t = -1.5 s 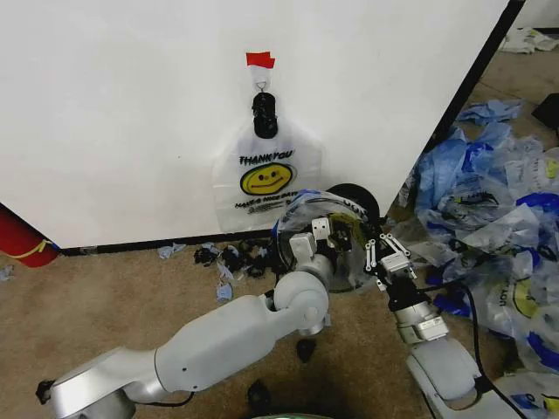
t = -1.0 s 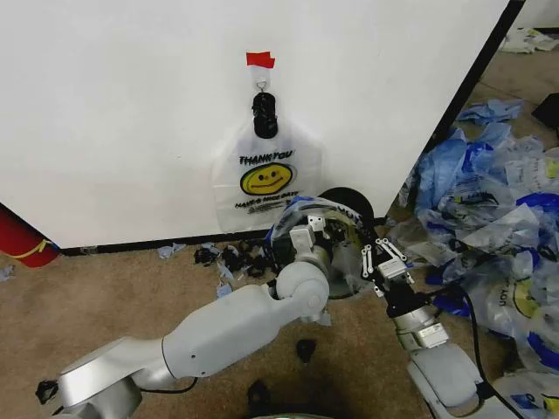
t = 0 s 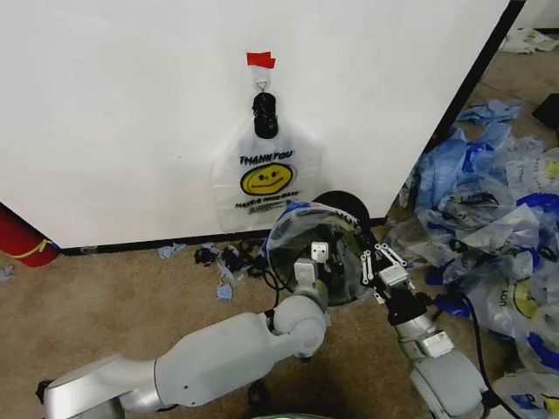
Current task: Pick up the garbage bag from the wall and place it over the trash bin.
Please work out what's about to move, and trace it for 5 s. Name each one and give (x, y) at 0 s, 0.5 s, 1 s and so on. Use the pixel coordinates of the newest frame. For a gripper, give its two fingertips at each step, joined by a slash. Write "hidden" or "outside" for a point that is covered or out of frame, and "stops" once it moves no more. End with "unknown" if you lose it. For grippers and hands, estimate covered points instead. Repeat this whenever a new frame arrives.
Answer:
clear smiley-face garbage bag with blue handles: (317, 251) (317, 252) (317, 254) (316, 256) (320, 258) (329, 253) (347, 240) (348, 232) (349, 225) (350, 217) (347, 212)
round black trash bin: (321, 245) (322, 246) (322, 247) (322, 248) (322, 251) (331, 247) (344, 239) (344, 232) (344, 224) (344, 216) (340, 211)
robot's left gripper: (336, 247)/(336, 247) (327, 213)/(328, 213) (334, 247)/(334, 247) (330, 212)/(330, 212) (345, 236)/(345, 236) (351, 236)/(351, 236) (342, 240)/(342, 240) (293, 208)/(293, 208) (260, 223)/(260, 223) (272, 257)/(277, 256) (284, 264)/(304, 262)
robot's right gripper: (360, 226)/(359, 226) (361, 227)/(360, 227) (359, 228)/(358, 228) (359, 231)/(358, 231) (362, 228)/(362, 228) (368, 225)/(368, 225) (389, 218)/(388, 218) (404, 226)/(404, 226) (403, 220)/(403, 220) (399, 217)/(399, 217) (399, 211)/(399, 211)

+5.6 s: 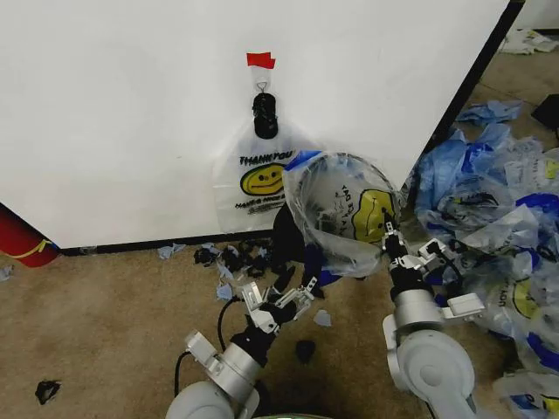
clear smiley-face garbage bag with blue handles: (342, 216) (342, 214) (343, 214) (344, 214) (342, 218) (339, 224) (345, 228) (334, 251) (296, 274) (283, 284) (284, 285)
round black trash bin: (335, 216) (335, 215) (336, 215) (338, 215) (337, 219) (335, 223) (341, 228) (331, 251) (295, 275) (285, 285) (285, 285)
robot's left gripper: (295, 269)/(319, 266) (304, 262)/(314, 260) (308, 264)/(308, 264) (312, 269)/(312, 269) (311, 271)/(318, 271) (303, 288)/(326, 289) (283, 297)/(312, 298) (238, 270)/(267, 265) (232, 261)/(261, 254) (236, 265)/(265, 258) (239, 268)/(269, 261)
robot's right gripper: (391, 215)/(391, 215) (393, 214)/(393, 214) (394, 214)/(394, 214) (397, 215)/(397, 215) (387, 223)/(387, 222) (389, 221)/(389, 221) (396, 219)/(396, 218) (380, 244)/(380, 244) (333, 263)/(333, 263) (327, 269)/(322, 266) (343, 282)/(324, 271)

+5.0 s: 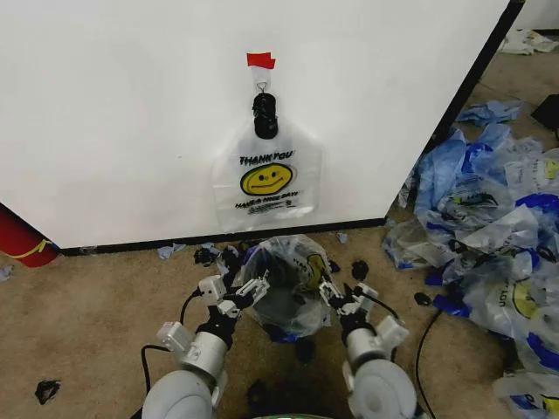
robot's left gripper: (239, 268)/(269, 261) (245, 274)/(274, 268) (276, 301)/(306, 299) (291, 314)/(321, 314) (288, 304)/(318, 303) (287, 304)/(317, 302) (284, 303)/(314, 301) (280, 301)/(309, 299) (277, 301)/(307, 298) (275, 300)/(305, 298) (279, 294)/(309, 292)
robot's right gripper: (343, 282)/(324, 271) (355, 289)/(329, 275) (348, 286)/(323, 272) (350, 287)/(325, 272) (350, 281)/(326, 268) (343, 278)/(320, 272) (335, 272)/(316, 275) (339, 267)/(322, 271) (337, 277)/(323, 286) (338, 270)/(330, 278) (343, 278)/(332, 283)

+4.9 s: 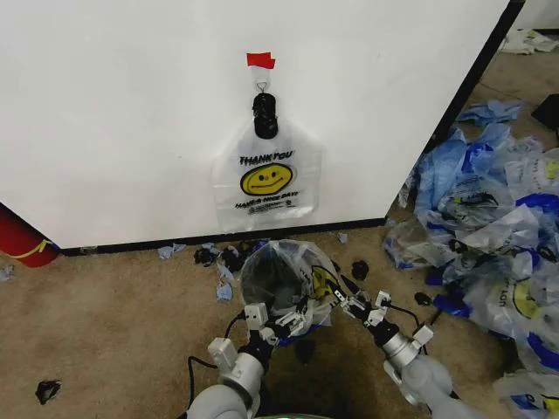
robot's left gripper: (275, 299)/(305, 296) (283, 287)/(314, 284) (316, 307)/(347, 306) (312, 303)/(342, 301) (307, 305)/(337, 305) (307, 302)/(337, 302) (302, 298)/(332, 297) (297, 292)/(328, 291) (247, 219)/(281, 225) (208, 205)/(244, 207) (192, 218)/(229, 217)
robot's right gripper: (342, 276)/(332, 280) (334, 273)/(323, 278) (332, 277)/(319, 282) (335, 276)/(322, 282) (337, 273)/(324, 279) (340, 269)/(329, 274) (348, 247)/(341, 255) (361, 239)/(349, 249) (427, 222)/(395, 228) (475, 229)/(435, 228) (485, 234)/(443, 232)

